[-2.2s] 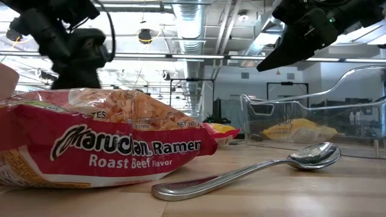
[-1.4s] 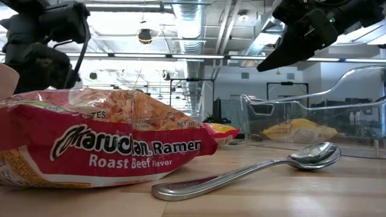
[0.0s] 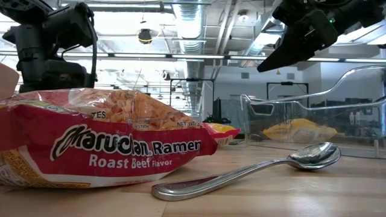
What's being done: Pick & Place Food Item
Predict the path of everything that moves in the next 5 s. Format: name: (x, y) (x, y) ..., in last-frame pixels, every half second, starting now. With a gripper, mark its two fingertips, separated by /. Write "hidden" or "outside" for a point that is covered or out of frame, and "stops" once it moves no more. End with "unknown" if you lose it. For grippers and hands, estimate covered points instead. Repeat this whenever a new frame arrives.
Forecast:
robot's left gripper: (59, 139)/(59, 139) (83, 131)/(83, 131) (66, 126)/(66, 126) (42, 132)/(42, 132) (33, 134)/(35, 134) (28, 135)/(41, 132) (29, 145)/(41, 141) (31, 145)/(40, 142) (39, 142)/(43, 141) (49, 138)/(50, 138) (47, 140)/(54, 136)

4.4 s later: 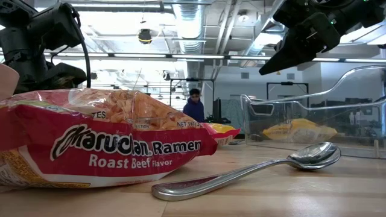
brown snack packet: hidden hidden hidden hidden hidden hidden hidden (132, 107) (127, 104) stops
robot's left gripper: (50, 138)/(50, 138) (47, 139)/(52, 137) (49, 146)/(60, 141) (53, 145)/(60, 141) (61, 143)/(61, 143) (86, 131)/(86, 131) (120, 103)/(120, 103) (132, 86)/(132, 86) (135, 78)/(135, 78) (136, 80)/(136, 80) (137, 78)/(137, 75)
robot's right gripper: (260, 73)/(260, 73) (260, 73)/(260, 73) (260, 74)/(260, 74) (261, 74)/(261, 74) (261, 74)/(261, 74) (261, 75)/(261, 75) (261, 75)/(261, 75) (259, 72)/(259, 72) (255, 66)/(255, 66) stops

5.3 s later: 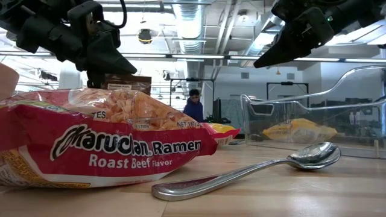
brown snack packet: (127, 103) (127, 103) (127, 103) (127, 103) (127, 103) (127, 103) (128, 103) (137, 87) (156, 69) (180, 57) (203, 45)
robot's left gripper: (137, 80)/(137, 73) (136, 74)/(135, 64) (128, 81)/(125, 73) (126, 92)/(124, 86) (127, 110)/(125, 104) (128, 109)/(126, 104) (128, 107)/(127, 106) (135, 95)/(135, 95) (157, 45)/(157, 45) (164, 16)/(164, 16) (201, 32)/(201, 32)
robot's right gripper: (254, 66)/(254, 66) (256, 67)/(255, 68) (256, 68)/(256, 68) (256, 68)/(256, 68) (256, 68)/(256, 68) (256, 68)/(256, 68) (256, 68)/(256, 68) (256, 68)/(256, 68) (253, 64)/(253, 64) (254, 69)/(254, 69) (254, 86)/(254, 86)

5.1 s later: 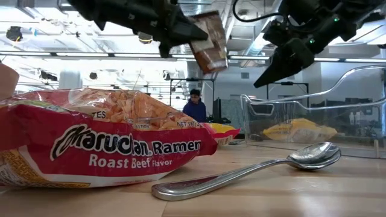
brown snack packet: (207, 42) (208, 52) (208, 62) (218, 63) (235, 65) (248, 65) (247, 63) (248, 63) (249, 64) (250, 61) (274, 41)
robot's left gripper: (208, 38)/(208, 38) (210, 57)/(210, 56) (209, 57)/(209, 57) (215, 58)/(215, 58) (237, 60)/(237, 60) (249, 58)/(249, 58) (249, 57)/(249, 57) (249, 57)/(249, 57) (247, 59)/(250, 55) (241, 69)/(249, 56) (240, 70)/(248, 59)
robot's right gripper: (254, 86)/(254, 86) (259, 81)/(259, 81) (248, 49)/(248, 49) (247, 39)/(242, 48) (248, 32)/(241, 43) (251, 39)/(244, 48) (249, 43)/(246, 48) (248, 45)/(248, 45) (248, 46)/(248, 46) (248, 48)/(248, 48) (270, 24)/(270, 24)

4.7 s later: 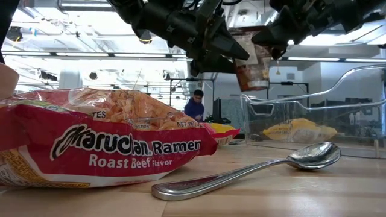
brown snack packet: (250, 58) (290, 30) (366, 10) hidden hidden hidden hidden hidden hidden hidden hidden
robot's right gripper: (252, 41)/(252, 41) (291, 9)/(291, 9) outside outside outside outside outside outside outside outside outside

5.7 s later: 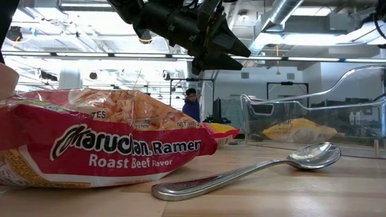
robot's left gripper: (242, 67)/(250, 55) (244, 64)/(251, 52) (244, 64)/(251, 52) (244, 64)/(251, 52) (244, 64)/(251, 52) (244, 64)/(251, 52) (218, 98)/(228, 87) (187, 119)/(196, 109) (180, 121)/(192, 114) (182, 109)/(193, 107) (180, 114)/(189, 114)
robot's right gripper: outside outside outside outside (275, 0)/(275, 0) (273, 49)/(273, 49) (278, 57)/(278, 57) stops

